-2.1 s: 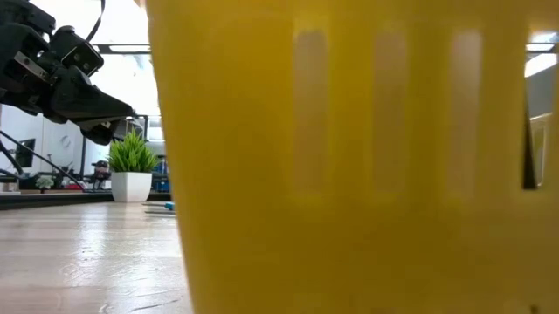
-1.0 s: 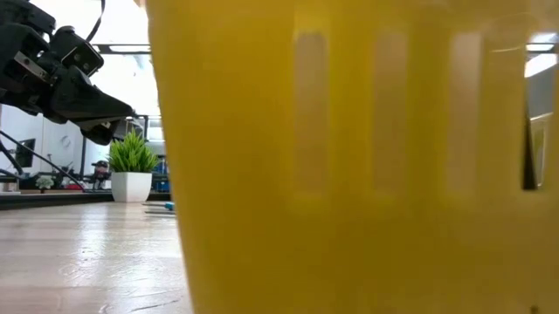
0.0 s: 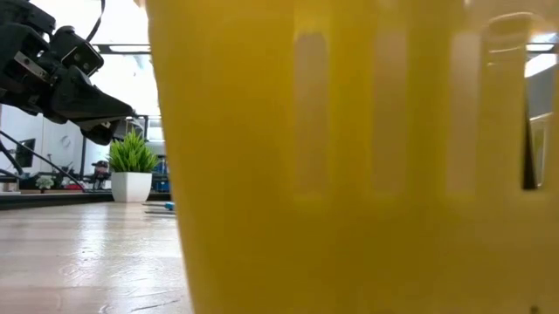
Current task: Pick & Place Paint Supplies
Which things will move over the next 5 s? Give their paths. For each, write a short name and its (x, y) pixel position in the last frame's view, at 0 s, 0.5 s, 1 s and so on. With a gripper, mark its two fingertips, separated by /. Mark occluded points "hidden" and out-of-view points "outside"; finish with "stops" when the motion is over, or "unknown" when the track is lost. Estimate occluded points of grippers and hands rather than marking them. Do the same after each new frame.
robot's right gripper: outside outside outside outside outside (534, 95)/(538, 98) (409, 116)/(411, 117) (331, 119)/(332, 120) (315, 115)/(316, 116) (294, 134)/(296, 134) (262, 168)/(264, 168)

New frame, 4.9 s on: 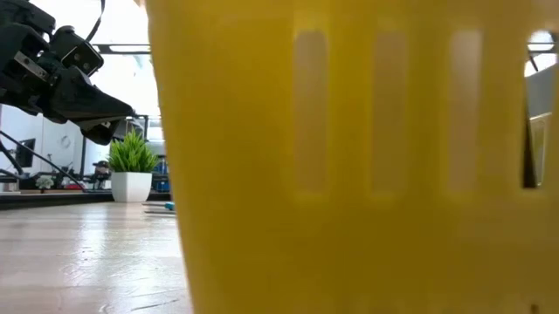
robot's right gripper: (267, 161)/(269, 161) (248, 196)/(250, 196) (245, 202)/(247, 201) (242, 198)/(243, 197) (247, 210)/(249, 209) (252, 211)/(252, 211) (257, 212)/(257, 212) (264, 212)/(264, 212) (261, 209)/(262, 209) (253, 203)/(256, 204) (252, 214)/(255, 213)

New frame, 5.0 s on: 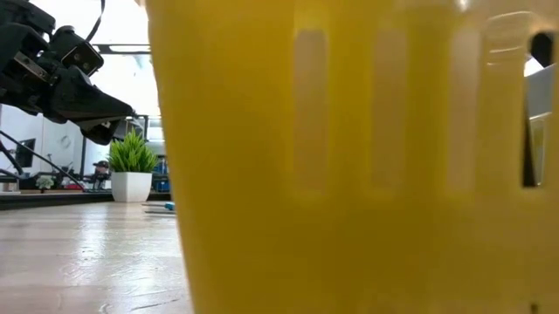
robot's right gripper: (252, 214)/(255, 213) (256, 217)/(256, 217) (255, 215)/(255, 215) (250, 169)/(250, 169) (275, 75)/(275, 75) (350, 21)/(350, 21) (425, 30)/(425, 30) (502, 51)/(501, 52) (546, 126)/(544, 126) (546, 164)/(542, 164) (553, 163)/(533, 165)

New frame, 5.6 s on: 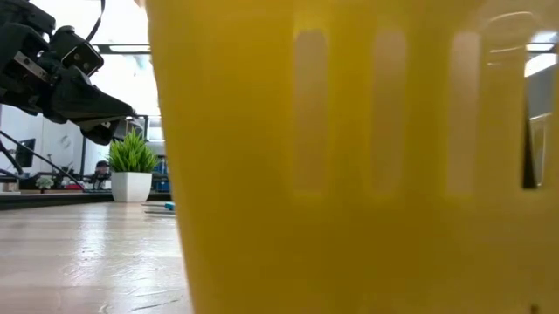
robot's right gripper: (484, 82)/(472, 85) (335, 73)/(337, 75) (268, 142)/(273, 142) (242, 193)/(248, 193) (233, 206)/(238, 205) (233, 209)/(238, 209) (236, 225)/(241, 224) (242, 227)/(243, 227) (238, 209)/(238, 209) (239, 138)/(239, 138) (285, 26)/(285, 26)

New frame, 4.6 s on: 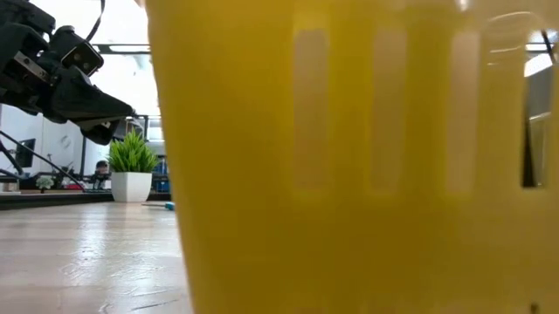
robot's right gripper: (243, 115)/(244, 115) outside outside outside outside outside outside (532, 127)/(510, 129) (380, 66)/(376, 67) (308, 110)/(307, 110) (262, 166)/(263, 165)

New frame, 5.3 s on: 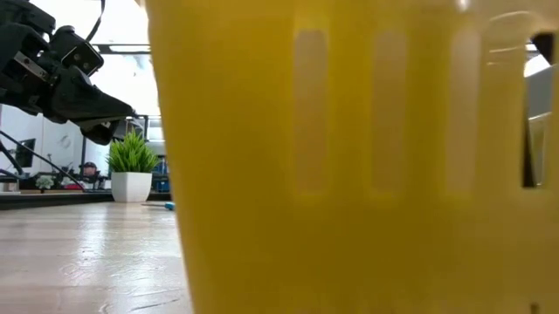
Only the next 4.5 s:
robot's right gripper: (239, 181)/(241, 180) (232, 202)/(235, 201) (240, 209)/(243, 208) (246, 212)/(246, 212) (246, 211)/(246, 211) (242, 194)/(242, 194) (232, 138)/(233, 138) (261, 67)/(261, 67) outside outside

